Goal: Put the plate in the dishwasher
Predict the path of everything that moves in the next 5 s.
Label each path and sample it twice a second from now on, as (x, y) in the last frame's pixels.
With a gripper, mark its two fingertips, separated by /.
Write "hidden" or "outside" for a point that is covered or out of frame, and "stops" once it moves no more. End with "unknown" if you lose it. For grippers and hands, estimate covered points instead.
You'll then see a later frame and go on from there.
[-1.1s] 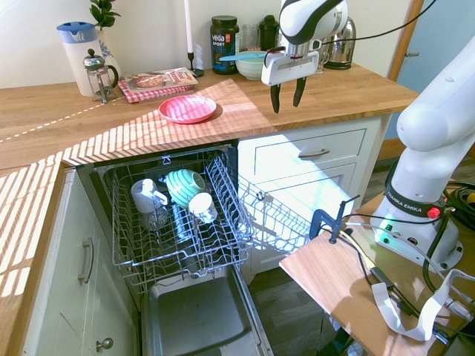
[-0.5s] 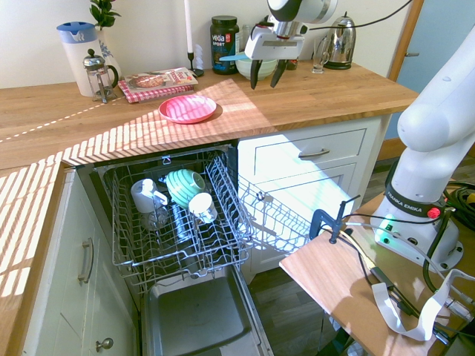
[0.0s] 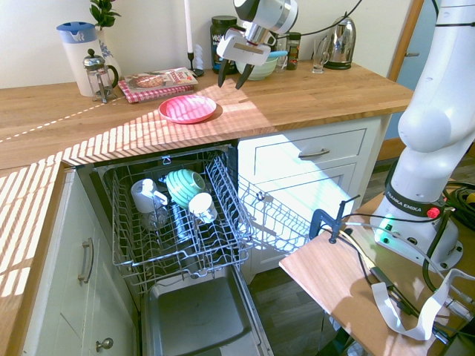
pink plate: (188, 109) (188, 109) (186, 110) (183, 110) (180, 113) (179, 114) (160, 103) (145, 142) (161, 204) (165, 211) (170, 218)
robot gripper: (220, 87)/(237, 88) (203, 98)/(219, 99) (196, 104)/(212, 103) (196, 107)/(209, 105) (198, 110)/(205, 107) (197, 107)/(201, 105) (174, 85)/(177, 84) (148, 122)/(151, 120) (150, 191)/(154, 188) (152, 207)/(155, 203) (153, 222)/(157, 218)

